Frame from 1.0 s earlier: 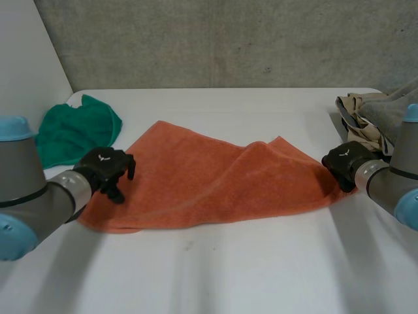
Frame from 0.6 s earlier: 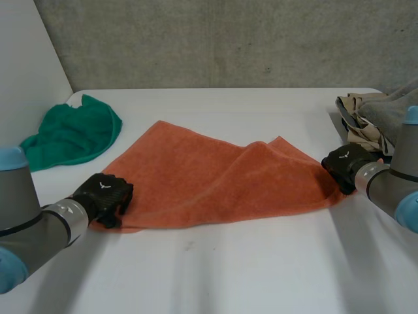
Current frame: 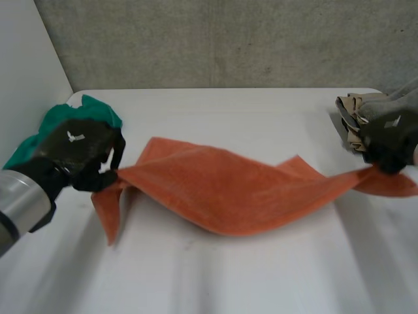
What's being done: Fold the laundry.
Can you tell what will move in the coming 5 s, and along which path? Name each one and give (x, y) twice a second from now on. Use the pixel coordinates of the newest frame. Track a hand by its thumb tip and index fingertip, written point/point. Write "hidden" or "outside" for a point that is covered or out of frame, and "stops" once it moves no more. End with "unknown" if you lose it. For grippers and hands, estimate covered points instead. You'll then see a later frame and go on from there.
orange towel: (232, 190) (209, 194) (214, 192) (220, 185) (225, 179) (225, 172) (224, 165) (226, 174) (228, 188) (230, 201) (226, 77)
left robot hand: (114, 177)/(114, 168) (124, 163)/(122, 154) (131, 152)/(129, 144) (124, 149)/(125, 142) (117, 151)/(122, 143) (114, 177)/(122, 157) (110, 202)/(123, 171) (101, 214)/(115, 185) (90, 223)/(106, 198) (79, 232)/(97, 212) (44, 72)/(49, 62)
right robot hand: (385, 170)/(372, 162) (310, 116)/(308, 61) (317, 226)/(304, 177) (330, 178)/(319, 151) (340, 144)/(331, 134) (339, 162)/(332, 150) (338, 180)/(333, 167) (349, 196)/(340, 181) (363, 211)/(348, 195) (376, 227)/(356, 209) (386, 76)/(378, 63)

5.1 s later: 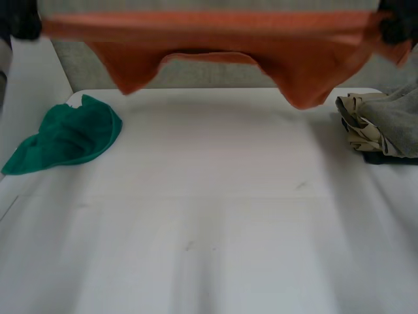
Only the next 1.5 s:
orange towel: (225, 46) (221, 162) stops
left robot hand: (36, 32)/(38, 24) (92, 175)/(95, 166) (87, 173)/(89, 164) (87, 172)/(88, 164)
right robot hand: (387, 37)/(383, 26) (327, 195)/(315, 167) (341, 216)/(325, 186) (342, 205)/(326, 179)

